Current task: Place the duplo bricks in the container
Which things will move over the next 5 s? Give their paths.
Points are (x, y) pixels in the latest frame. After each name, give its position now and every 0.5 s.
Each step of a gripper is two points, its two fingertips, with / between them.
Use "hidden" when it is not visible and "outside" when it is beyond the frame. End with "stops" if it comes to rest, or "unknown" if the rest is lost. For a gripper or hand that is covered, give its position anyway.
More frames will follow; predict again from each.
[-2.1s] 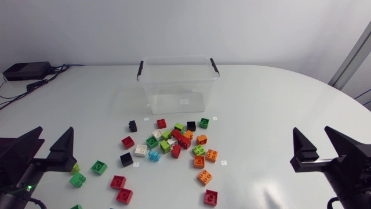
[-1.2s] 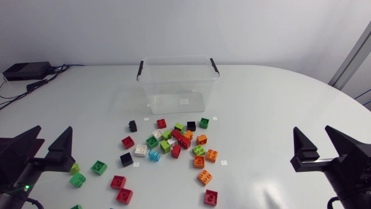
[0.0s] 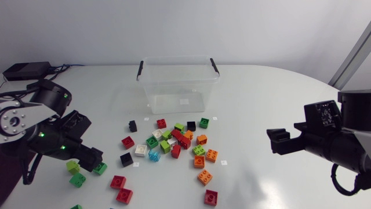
green duplo brick: (99, 168) (99, 168) (99, 168) (100, 167) (106, 147) (120, 116) (136, 88) (151, 71) (154, 71) (160, 91) (165, 107)
orange duplo brick: (212, 155) (212, 155) (212, 155) (212, 155) (212, 155) (212, 155) (213, 149) (214, 128) (209, 101) (203, 81) (198, 67)
robot's left gripper: (83, 154)/(102, 165) (89, 164)/(104, 173) (94, 167)/(105, 173) (98, 167)/(105, 170) (104, 147)/(111, 151) (116, 116)/(123, 120) (133, 89)/(140, 93) (151, 70)/(158, 73) (151, 68)/(162, 70) (124, 60)/(144, 65) (110, 87)/(129, 96)
robot's right gripper: (264, 134)/(293, 128) (256, 145)/(281, 137) (252, 149)/(276, 137) (227, 168)/(242, 150) (212, 172)/(223, 152) (209, 165)/(215, 150) (212, 158)/(215, 151) (212, 136)/(216, 129) (207, 109)/(212, 103) (199, 84)/(206, 79) (196, 71)/(203, 67)

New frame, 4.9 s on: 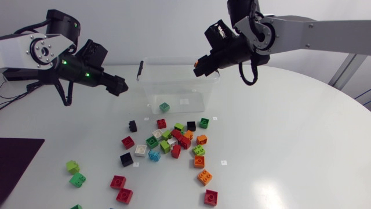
green duplo brick: (165, 107) (165, 107) (165, 107) (165, 107) (165, 107) (165, 107) (165, 107) (165, 107) (165, 107) (165, 107) (184, 98)
orange duplo brick: (198, 64) (197, 77) (196, 91) (195, 101) stops
black duplo brick: (133, 126) (133, 126) (133, 126) (133, 126) (133, 127) (134, 124) (139, 106) (147, 82) (154, 65) (156, 69) (170, 105)
green duplo brick: (204, 123) (204, 123) (204, 123) (204, 123) (204, 123) (204, 123) (204, 123) (204, 123) (207, 121) (213, 115) (212, 93)
robot's left gripper: (110, 83)/(129, 92) (112, 99)/(127, 111) (123, 115)/(132, 130) (131, 119)/(135, 136) (133, 122)/(136, 135) (134, 131)/(135, 136) (134, 111)/(135, 117) (148, 86)/(151, 92) (154, 66)/(159, 70) (151, 64)/(161, 69) (124, 59)/(142, 66)
robot's right gripper: (196, 71)/(203, 67) (193, 70)/(200, 66) (188, 71)/(205, 63) (197, 80)/(218, 68) (208, 113)/(226, 98) (206, 134)/(220, 119) (208, 135)/(219, 121) (202, 130)/(212, 117) (200, 129)/(205, 122) (210, 121)/(214, 116) (208, 102)/(213, 96)

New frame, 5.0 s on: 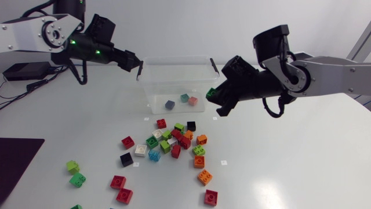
green duplo brick: (212, 93) (202, 64) hidden hidden (198, 97) stops
red duplo brick: (128, 142) (128, 142) (128, 142) (128, 142) (128, 142) (128, 140) (127, 123) (126, 107) (126, 88) (136, 66) (156, 62)
robot's left gripper: (124, 59)/(142, 66) (115, 99)/(131, 110) (118, 123)/(131, 137) (120, 133)/(130, 149) (123, 136)/(131, 151) (128, 141)/(132, 147) (127, 136)/(130, 142) (124, 120)/(128, 127) (126, 90)/(131, 96) (135, 69)/(141, 74) (155, 64)/(161, 68)
robot's right gripper: (208, 102)/(213, 96) (198, 72)/(204, 68) (190, 69)/(196, 65) (185, 72)/(197, 65) (192, 64)/(211, 53) (205, 113)/(225, 97) (204, 142)/(222, 129) (196, 143)/(213, 132) (195, 145)/(209, 136) (201, 141)/(208, 137) (208, 118)/(216, 115)

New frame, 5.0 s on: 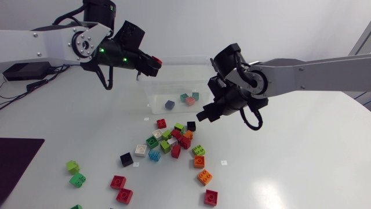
black duplo brick: (170, 105) (171, 105) (171, 106) (171, 106) (167, 105) (160, 103) stops
red duplo brick: (156, 62) (157, 84) (157, 96) stops
orange duplo brick: hidden hidden (201, 72) hidden hidden (170, 102) stops
black duplo brick: (126, 159) (126, 159) (126, 159) (126, 159) (126, 159) (126, 159) (126, 159) (126, 157) (126, 138) (133, 96) (144, 81)
robot's left gripper: (155, 64)/(161, 68) (154, 67)/(166, 73) (127, 62)/(147, 74) (120, 101)/(135, 118) (122, 128)/(131, 149) (121, 150)/(126, 172) (124, 155)/(128, 174) (129, 160)/(130, 167) (126, 141)/(129, 149) (133, 101)/(138, 107) (146, 74)/(152, 78)
robot's right gripper: (208, 118)/(216, 115) (203, 95)/(212, 92) (194, 72)/(202, 70) (184, 69)/(192, 66) (176, 69)/(189, 64) (178, 67)/(200, 59) (194, 109)/(217, 95) (204, 157)/(223, 139) (203, 183)/(219, 163) (200, 185)/(211, 170) (209, 174)/(214, 166)

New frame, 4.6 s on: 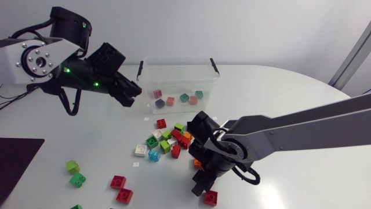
black duplo brick: (134, 88) (147, 79) (159, 71) (179, 106) (184, 106) stops
orange duplo brick: hidden hidden (210, 125) (206, 86) (197, 67) (192, 80) (186, 93) (184, 99) stops
white duplo brick: (141, 150) (141, 150) (141, 150) (141, 150) (141, 150) (141, 150) (141, 150) (139, 150) (137, 150) (134, 149) (144, 111)
robot's left gripper: (135, 89)/(141, 95) (149, 71)/(155, 75) (154, 66)/(163, 71) (135, 59)/(153, 70) (120, 87)/(135, 103) (125, 109)/(134, 129) (137, 134)/(138, 157) (144, 143)/(141, 164) (143, 156)/(141, 165) (137, 150)/(135, 158) (138, 118)/(139, 126)
robot's right gripper: (201, 184)/(210, 172) (211, 168)/(217, 161) (207, 131)/(213, 125) (202, 89)/(210, 84) (193, 69)/(200, 66) (189, 68)/(196, 65) (185, 68)/(202, 61) (193, 112)/(213, 98) (207, 176)/(217, 150) (208, 207)/(212, 177) outside/(213, 188)

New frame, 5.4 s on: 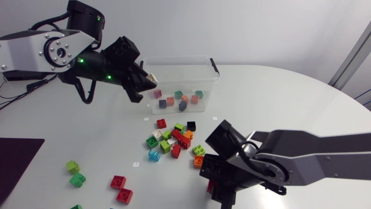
black duplo brick: (163, 103) (166, 103) (169, 103) stops
orange duplo brick: (170, 102) (174, 101) (177, 100) (178, 100) (178, 100) (178, 100) (178, 100) (178, 100) (178, 100) (178, 100) hidden
white duplo brick: (151, 80) (158, 87) (165, 95) (168, 98) stops
red duplo brick: (213, 187) (210, 146) (208, 106) (202, 79) (196, 69) (199, 88) (201, 106) (201, 106) (201, 106) hidden hidden
red duplo brick: (118, 182) (118, 182) (118, 182) (118, 182) (118, 182) (118, 182) (118, 182) (118, 182) (121, 172) (123, 164) (124, 144)
robot's left gripper: (151, 83)/(155, 90) (157, 66)/(163, 70) (142, 59)/(160, 68) (117, 74)/(137, 87) (117, 115)/(127, 138) (118, 153)/(115, 181) (121, 171)/(114, 199) (121, 177)/(117, 194) (122, 171)/(121, 181) (123, 162)/(123, 172) (124, 146)/(125, 155)
robot's right gripper: (212, 196)/(215, 186) (206, 163)/(210, 154) (204, 115)/(209, 108) (196, 78)/(203, 74) (190, 68)/(197, 64) (185, 68)/(198, 61) (185, 77)/(205, 66) (200, 126)/(220, 112) (203, 150)/(223, 138) (198, 150)/(222, 146) (185, 156)/(209, 155)

